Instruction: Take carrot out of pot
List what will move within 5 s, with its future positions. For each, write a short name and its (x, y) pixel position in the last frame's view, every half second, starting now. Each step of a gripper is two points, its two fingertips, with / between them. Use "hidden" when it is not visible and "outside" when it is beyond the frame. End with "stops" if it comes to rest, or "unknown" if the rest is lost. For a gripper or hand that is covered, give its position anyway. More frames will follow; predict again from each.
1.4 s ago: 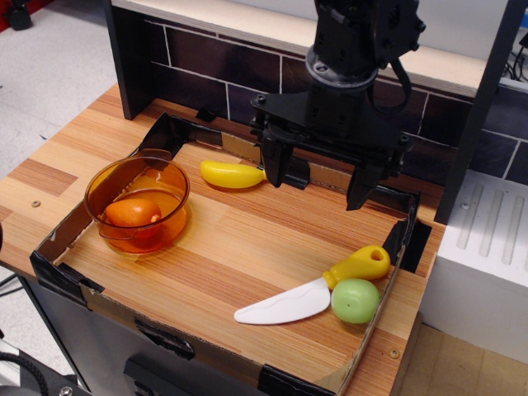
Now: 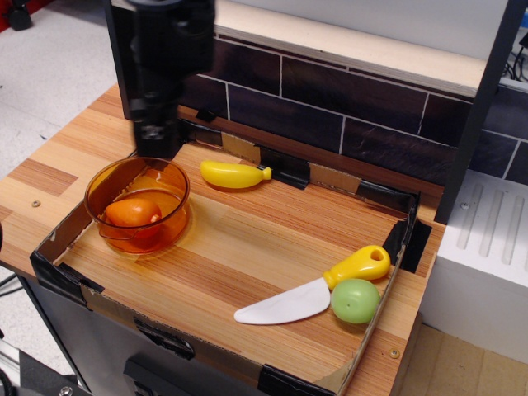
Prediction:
orange toy carrot: (134, 213) (134, 213) (134, 214) (135, 216) (136, 219) (140, 217) (144, 214) (139, 155) (198, 162) (247, 234) (268, 297)
black robot gripper: (177, 107)/(161, 158) (181, 137)/(151, 181) (181, 162)/(143, 201) (176, 179)/(136, 218) (172, 196)/(130, 235) (163, 205)/(133, 235) (158, 207)/(138, 234) (156, 153)/(135, 181) (212, 163)/(192, 193) (262, 233)/(247, 265) (284, 296)/(269, 329)

